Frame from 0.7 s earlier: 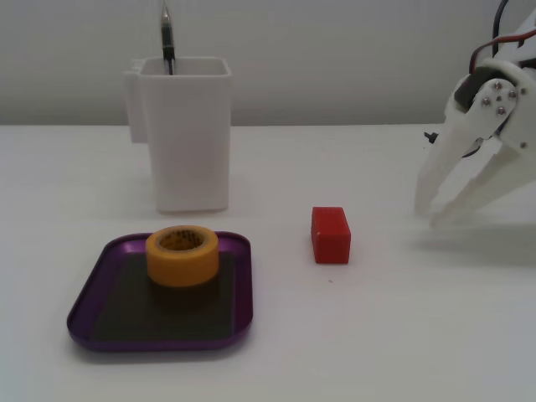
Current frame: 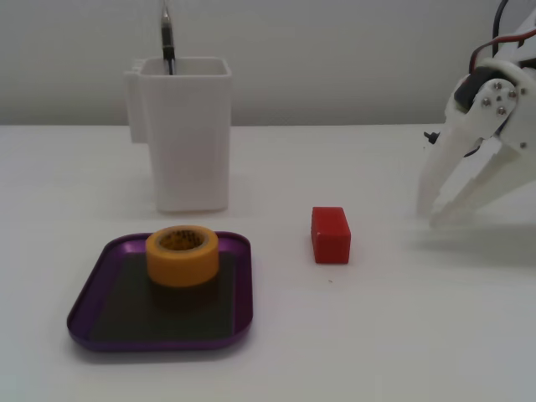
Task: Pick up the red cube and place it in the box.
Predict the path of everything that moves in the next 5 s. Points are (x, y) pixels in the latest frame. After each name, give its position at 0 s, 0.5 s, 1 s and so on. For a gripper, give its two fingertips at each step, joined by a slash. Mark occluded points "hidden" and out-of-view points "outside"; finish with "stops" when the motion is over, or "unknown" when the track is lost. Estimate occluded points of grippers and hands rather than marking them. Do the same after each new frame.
red cube: (331, 235) (331, 235) (331, 235) (331, 235) (366, 229) (352, 226) (289, 228) (159, 281) (166, 295) (174, 305) (183, 303)
white robot gripper: (422, 215)/(434, 225) (368, 212)/(413, 223) (313, 209)/(393, 220) (295, 224)/(386, 237) (337, 234)/(402, 238) (312, 236)/(383, 227) (227, 238)/(333, 221) (128, 282)/(187, 300) (136, 299)/(194, 312) (140, 310)/(203, 320) (133, 241)/(214, 260)

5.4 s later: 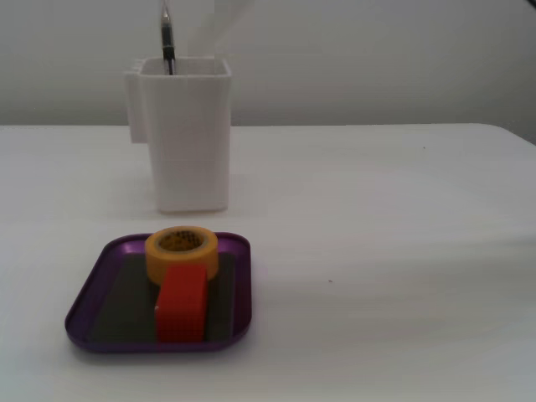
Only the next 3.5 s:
white robot gripper: (134, 0)/(192, 50) (240, 64)/(301, 117) (345, 128)/(411, 184) (402, 171)/(454, 215) (426, 201)/(454, 224) (440, 219)/(453, 229) stops

